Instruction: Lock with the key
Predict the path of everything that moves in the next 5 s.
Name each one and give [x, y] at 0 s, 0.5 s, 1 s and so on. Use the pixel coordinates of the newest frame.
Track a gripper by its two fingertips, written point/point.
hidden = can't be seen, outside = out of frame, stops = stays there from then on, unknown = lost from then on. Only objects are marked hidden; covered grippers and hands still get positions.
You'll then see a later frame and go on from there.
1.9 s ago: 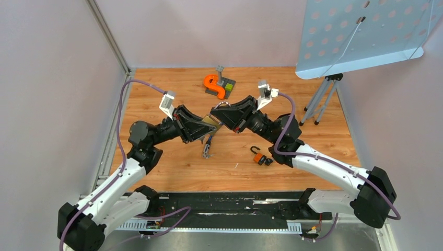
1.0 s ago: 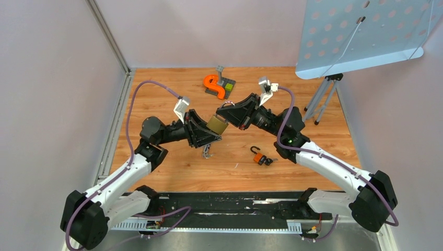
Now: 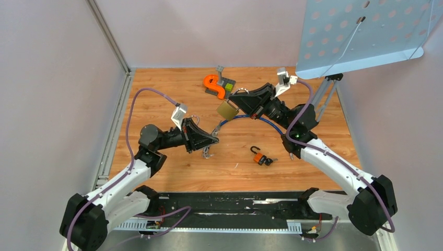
narrow brass padlock: [232, 105] [226, 99] [208, 111] [184, 140] [174, 153] stops
silver key of narrow padlock: [215, 139] [206, 118] hidden hidden hidden hidden [156, 146] stops
robot's left gripper: [218, 140]/[218, 140] [214, 128]/[214, 128] [176, 111]/[176, 111] [161, 121]/[161, 121] [153, 141]/[153, 141] [138, 143]/[149, 136] [135, 141]/[149, 134] [135, 140]/[148, 132] [135, 137]/[149, 129] [137, 136]/[152, 128] [140, 134]/[155, 127]
robot's right gripper: [230, 95]/[230, 95] [229, 87]/[229, 86] [203, 98]/[204, 98] [177, 133]/[177, 133] [167, 149]/[167, 149] [160, 151]/[168, 147] [170, 140]/[183, 133] [182, 126]/[200, 122] [183, 123]/[201, 120] [186, 124]/[201, 120] [189, 126]/[201, 122]

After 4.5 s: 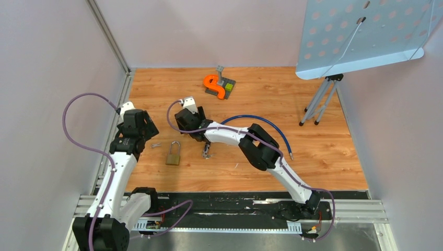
wide brass padlock: [190, 126] [190, 126] [196, 126] [200, 116] [199, 104] [195, 100] [196, 99] [197, 101] [199, 112] [209, 118] [218, 126]
silver key of wide padlock: [186, 137] [189, 136] [198, 134] [204, 125] [204, 116] hidden hidden hidden hidden hidden hidden
robot's left gripper: [137, 136]/[152, 128] [141, 134]/[155, 126] [138, 134]/[154, 125] [154, 127]/[169, 121] [176, 112]/[190, 114] [192, 108]/[203, 111] [195, 105]/[200, 106] [198, 105]/[199, 105] [197, 116]/[199, 117] [210, 120]/[212, 122] [213, 130]/[213, 133]
robot's right gripper: [186, 125]/[201, 120] [189, 126]/[202, 122] [193, 128]/[204, 123] [201, 117]/[213, 118] [193, 104]/[201, 112] [190, 98]/[197, 107] [193, 97]/[200, 107] [193, 97]/[199, 107] [209, 94]/[219, 106] [219, 125]/[227, 112] [225, 127]/[230, 115]

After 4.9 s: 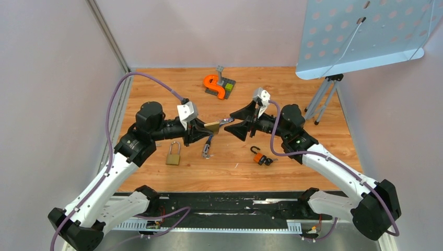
robot's left gripper: [213, 130]/[214, 132] [212, 124]/[213, 127] [217, 131]/[217, 134] [218, 128]/[218, 135] [219, 121]/[220, 132] [222, 127]/[222, 132] [224, 132]/[223, 134] [222, 130]/[223, 133] [214, 126]/[215, 129] [216, 130]/[216, 133] [216, 131]/[217, 133]
robot's right gripper: [225, 127]/[230, 115] [227, 134]/[234, 118] [230, 130]/[231, 126] [229, 131]/[230, 129] [232, 130]/[232, 129] [233, 133]/[233, 131] [233, 133]/[233, 131] [230, 136]/[231, 119] [230, 128]/[231, 122] [230, 130]/[230, 129] [226, 131]/[226, 130]

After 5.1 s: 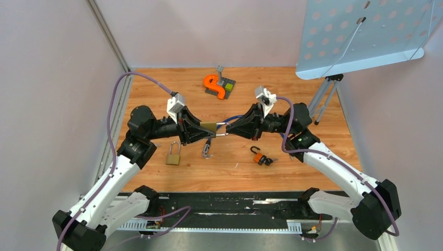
wide brass padlock: [215, 129] [214, 124] [212, 126] [206, 124] [213, 127] [215, 125] [216, 124] [219, 127] [219, 128] stops
robot's left gripper: [216, 131]/[216, 134] [218, 124]/[218, 126] [221, 121]/[222, 124] [211, 113]/[213, 114] [219, 121]/[220, 123] [222, 118]/[223, 121] [222, 117]/[223, 123] [215, 111]/[218, 123] [210, 111]/[212, 114] [212, 114]/[214, 117] [211, 117]/[211, 117]
robot's right gripper: [224, 131]/[224, 130] [218, 132]/[218, 131] [214, 141]/[215, 140] [222, 129]/[228, 115] [217, 141]/[218, 125] [212, 140]/[212, 130] [208, 136]/[208, 135] [213, 138]/[213, 137] stops

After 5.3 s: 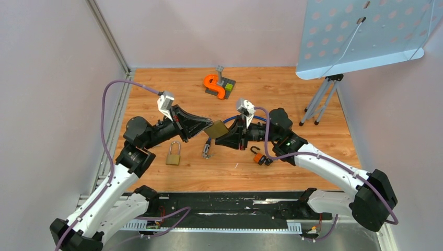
wide brass padlock: [220, 132] [218, 134] [219, 136] [220, 138] [217, 131] [209, 124] [202, 121] [199, 120] stops
silver key of wide padlock: [209, 122] [205, 125] [188, 114] [172, 102] [175, 96] [182, 107] [186, 118] [187, 122] [187, 122] hidden hidden
robot's left gripper: [210, 119]/[210, 119] [204, 121]/[204, 121] [200, 120]/[200, 120] [182, 108]/[182, 108] [170, 91]/[170, 91] [182, 105]/[182, 105] [185, 117]/[185, 117] [182, 122]/[188, 118] [172, 114]/[183, 109] [188, 121]/[201, 119] [168, 119]/[186, 115]
robot's right gripper: [216, 141]/[216, 140] [215, 142]/[215, 141] [213, 139]/[214, 138] [214, 142]/[214, 141] [217, 143]/[217, 142] [204, 125]/[205, 124] [199, 126]/[200, 126] [193, 123]/[199, 122] [199, 115]/[213, 112] [225, 127]/[243, 126] [242, 150]/[259, 148]

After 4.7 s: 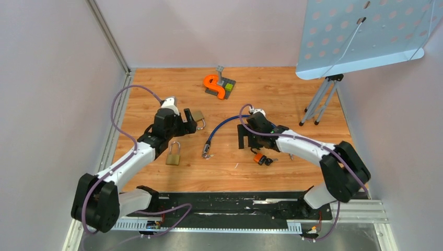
orange padlock with keys: [260, 157] [260, 159] [258, 160] [255, 160] [250, 148] [241, 129] [238, 122] [238, 121] [238, 120] [236, 120] [233, 121]
robot's left gripper: [179, 126]/[195, 123] [161, 118]/[180, 114] [161, 118]/[180, 114] [161, 118]/[180, 115] [180, 121]/[197, 122] [207, 120]/[218, 126] [231, 117]/[243, 131] [234, 117]/[244, 125] [237, 116]/[244, 121] [238, 117]/[241, 120] [226, 118]/[230, 121]
robot's right gripper: [239, 144]/[258, 143] [244, 156]/[261, 154] [251, 156]/[259, 155] [255, 153]/[256, 153] [249, 137]/[250, 137] [242, 120]/[243, 120] [239, 111]/[240, 111] [241, 111]/[242, 112] [241, 111]/[242, 112] [239, 111]/[241, 113] [238, 113]/[247, 116]

